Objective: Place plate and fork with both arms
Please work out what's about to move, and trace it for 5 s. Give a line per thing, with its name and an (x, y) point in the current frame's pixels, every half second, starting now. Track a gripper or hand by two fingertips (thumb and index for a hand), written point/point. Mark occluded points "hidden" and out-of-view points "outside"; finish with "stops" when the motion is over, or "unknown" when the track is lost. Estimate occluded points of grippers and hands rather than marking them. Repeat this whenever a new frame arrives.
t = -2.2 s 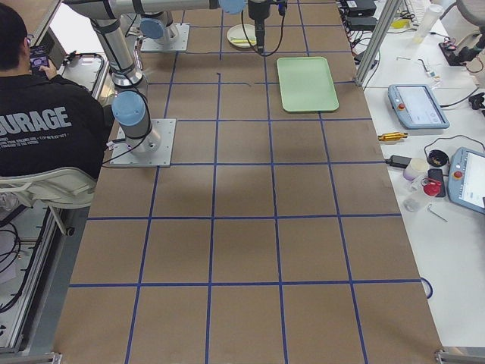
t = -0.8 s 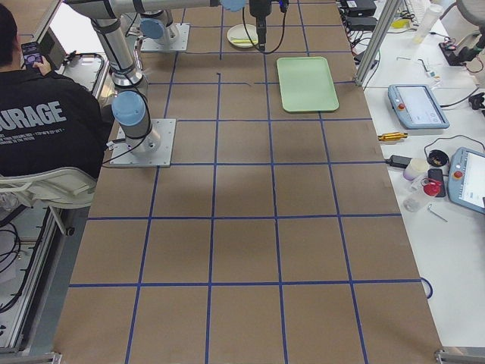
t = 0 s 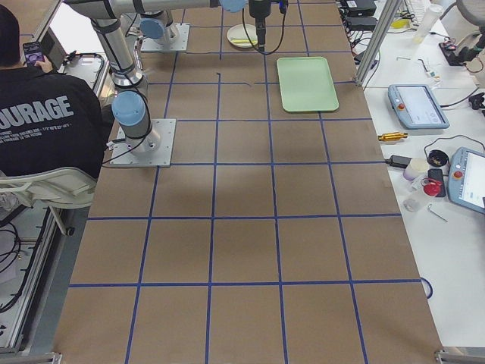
white round plate: (243, 36) (243, 36) (243, 36) (243, 36) (243, 36) (243, 35) (259, 42) (278, 50) (294, 59) (303, 70) (310, 80)
yellow plastic fork: (243, 41) (243, 41) (243, 41) (243, 41) (243, 41) (243, 40) (259, 47) (278, 56) (294, 65) (303, 76) (311, 86)
black smartphone: (34, 56) (40, 53) (45, 50) (46, 50) (44, 51) (42, 50) (36, 52) (29, 55) (25, 56) (24, 52) (24, 50)
right gripper: outside outside outside outside (245, 29)/(245, 25) (244, 28)/(244, 26) (259, 34)/(259, 31) (278, 41)/(278, 39) (293, 49)/(293, 47) (300, 60)/(300, 57) (306, 70)/(306, 66)
person's right hand: (36, 63)/(45, 55) (41, 59)/(50, 53) (45, 56)/(55, 50) (46, 55)/(55, 50) (43, 56)/(52, 51) (41, 55)/(51, 50) (35, 58)/(46, 52) (29, 60)/(39, 54) (24, 61)/(35, 54) (22, 57)/(34, 51) (22, 54)/(34, 48)

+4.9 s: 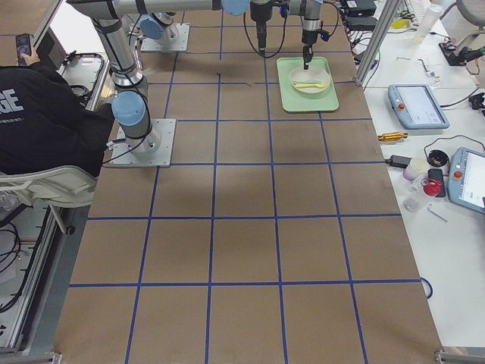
black smartphone: (23, 49) (27, 53) (32, 57) (42, 65) (51, 72) (49, 77) (45, 79) stops
left gripper: (262, 55)/(262, 52) (262, 55)/(262, 52) (266, 56)/(266, 53) (276, 60)/(276, 56) (287, 63)/(287, 60) (309, 74)/(309, 70) (311, 86)/(311, 82) (310, 88)/(310, 84) stops
person's right hand: (21, 54)/(33, 48) (26, 57)/(37, 50) (33, 62)/(43, 54) (42, 69)/(52, 61) (52, 76)/(61, 69) (49, 81)/(58, 75) (44, 83)/(54, 78) stops

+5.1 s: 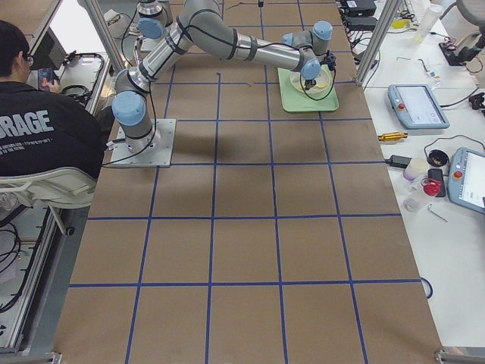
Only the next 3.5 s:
yellow plastic fork: (311, 86) (311, 87) (312, 91) (312, 96) (312, 99) (312, 102) stops
left gripper: (309, 89)/(309, 86) (309, 90)/(309, 88) (309, 94)/(309, 92) (309, 98)/(309, 96) (300, 89)/(300, 86) (290, 81)/(290, 77) (280, 72)/(280, 69) (268, 65)/(268, 62)

